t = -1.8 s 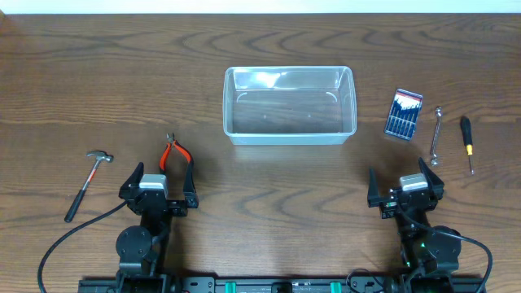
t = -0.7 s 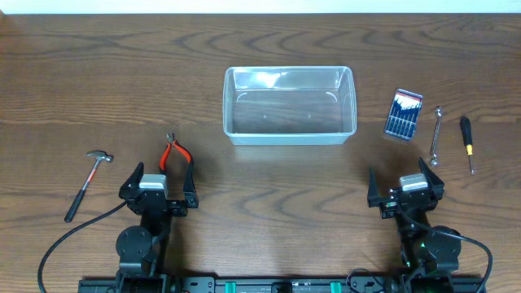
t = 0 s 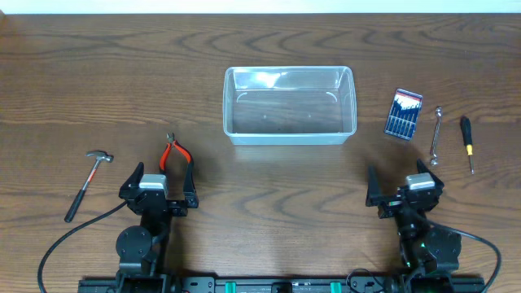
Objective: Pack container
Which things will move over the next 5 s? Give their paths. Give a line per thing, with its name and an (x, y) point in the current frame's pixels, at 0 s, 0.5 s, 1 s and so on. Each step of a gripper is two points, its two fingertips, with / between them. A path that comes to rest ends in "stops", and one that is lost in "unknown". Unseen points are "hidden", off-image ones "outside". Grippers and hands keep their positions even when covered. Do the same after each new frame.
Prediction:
robot's left gripper: (144, 164)/(188, 166) (131, 161)/(177, 157) (130, 132)/(178, 128) (135, 131)/(182, 128) stops
robot's right gripper: (371, 167)/(416, 161) (377, 148)/(420, 149) (382, 83)/(428, 86) (404, 90)/(443, 104) (398, 107)/(435, 118) (396, 110)/(434, 117) (386, 108)/(423, 115) (387, 106)/(423, 113) (386, 107)/(422, 113) (384, 110)/(419, 118) (386, 111)/(418, 118)

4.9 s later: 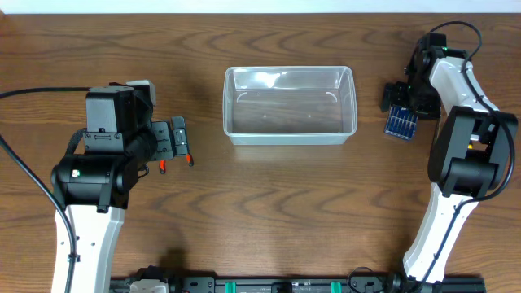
blue precision screwdriver set: (404, 114) (403, 116) (402, 117) (401, 119) (358, 72) (300, 97) (295, 114) (296, 120) stops
robot's right gripper: (385, 111)/(419, 118) (390, 113)/(414, 118) (390, 113)/(414, 119) (388, 116)/(413, 122) (335, 65)/(361, 49) (292, 109)/(299, 85) (291, 130)/(296, 109) (293, 135)/(299, 111) (318, 62)/(355, 34) (459, 92)/(506, 111) (428, 135)/(465, 152)

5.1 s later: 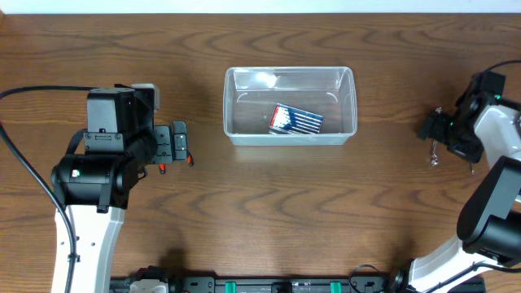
small silver wrench: (436, 136) (436, 136) (436, 136) (436, 136) (433, 135) (430, 139) (380, 67) (308, 97) (294, 103) (296, 104) (296, 108)
robot's right gripper: (424, 137)/(460, 153) (420, 134)/(456, 148) (416, 138)/(451, 152) (423, 140)/(444, 148) (431, 144)/(432, 145) (427, 147)/(427, 147) (375, 75)/(375, 75) (307, 103)/(307, 103) (302, 99)/(302, 98) (303, 115)/(312, 93) (339, 51)/(370, 28)

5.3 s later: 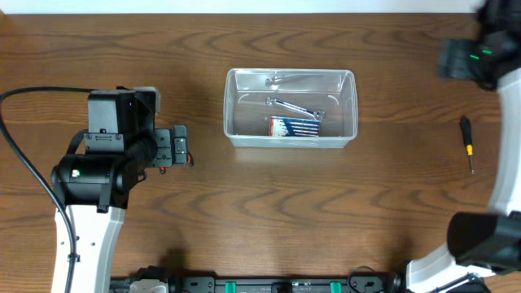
black and yellow screwdriver: (468, 144) (468, 144) (468, 144) (468, 144) (468, 144) (466, 145) (462, 144) (440, 128) (372, 50) hidden (308, 104)
robot's right gripper: (449, 68)/(499, 75) (473, 130)/(518, 137) (447, 137)/(483, 142) (449, 138)/(485, 141) (452, 139)/(478, 141) (459, 139)/(470, 140) (462, 139)/(466, 140) (441, 128)/(445, 128) (330, 55)/(333, 51) (293, 110)/(293, 106) (305, 107)/(307, 93)

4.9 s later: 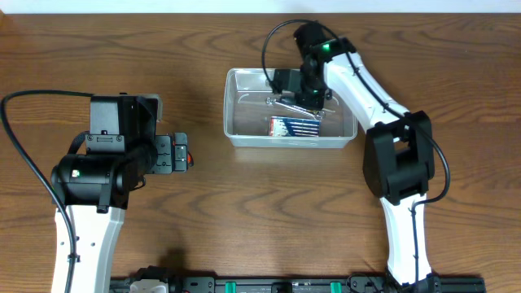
red-handled pliers: (175, 153) (175, 153) (175, 153) (175, 153) (175, 153) (175, 153) (175, 153) (176, 152) (179, 150) (177, 148) (210, 139)
robot's left gripper: (135, 145)/(182, 146) (136, 146)/(182, 147) (135, 140)/(179, 127) (162, 150)/(197, 135) (171, 158)/(203, 144) (175, 153)/(208, 139) (176, 153)/(205, 142) (182, 151)/(196, 145) (187, 149)/(191, 147) (189, 152)/(189, 152) (212, 94)/(213, 94)
robot's right gripper: (303, 105)/(304, 97) (300, 115)/(305, 91) (376, 27)/outside (398, 61)/(439, 50) (398, 62)/(439, 50) stops

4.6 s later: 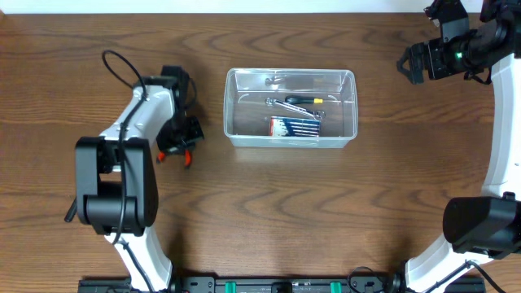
red-handled pliers: (177, 148) (219, 136) (261, 124) (256, 121) (256, 125) stops
robot's left gripper: (186, 150)/(187, 150) (239, 102)/(240, 103) (271, 117)/(271, 118) (254, 122)/(254, 123) (245, 119)/(258, 137) (164, 79)/(199, 101) (55, 127)/(96, 117) (61, 135)/(100, 136) (50, 154)/(91, 153) (61, 154)/(101, 157) (77, 159)/(113, 163)

